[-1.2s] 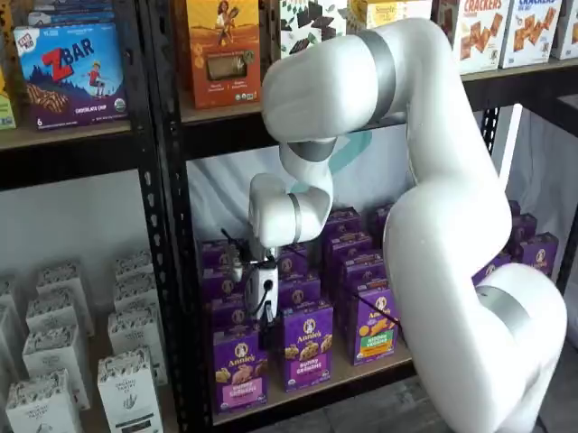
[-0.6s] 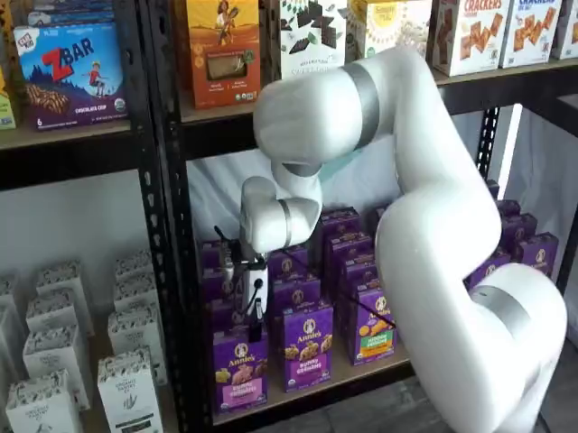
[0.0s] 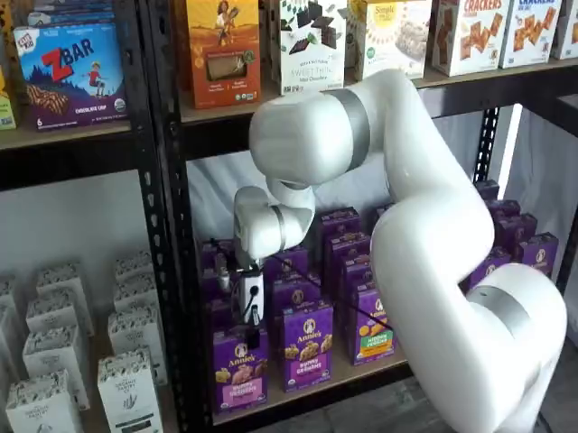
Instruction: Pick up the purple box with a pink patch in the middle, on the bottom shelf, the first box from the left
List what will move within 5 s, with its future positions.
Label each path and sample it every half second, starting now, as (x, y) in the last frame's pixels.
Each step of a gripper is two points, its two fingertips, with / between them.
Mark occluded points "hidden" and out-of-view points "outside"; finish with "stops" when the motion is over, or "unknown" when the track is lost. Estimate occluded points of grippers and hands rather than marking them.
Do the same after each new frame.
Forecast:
robot gripper: (254, 348)/(249, 327) (254, 355)/(249, 335) (254, 360)/(249, 341) (252, 361)/(248, 343) (252, 362)/(248, 345) (252, 363)/(249, 350) (253, 362)/(250, 351) stops

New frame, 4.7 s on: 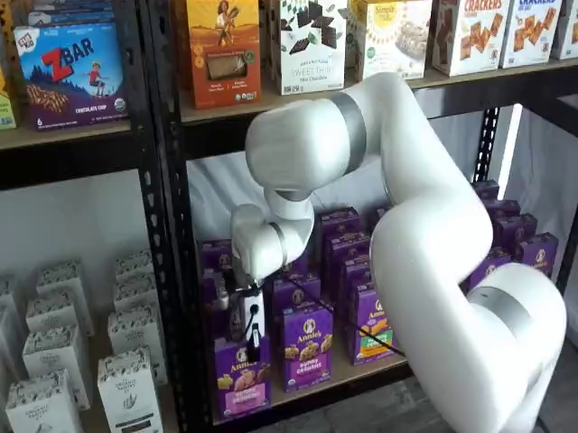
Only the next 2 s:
purple box with pink patch: (242, 374) (242, 380) (250, 376) (260, 371) (269, 365)
robot gripper: (254, 363)/(251, 354) (254, 365)/(251, 356) (263, 360)/(260, 351) (274, 353)/(272, 344) (284, 347)/(281, 338)

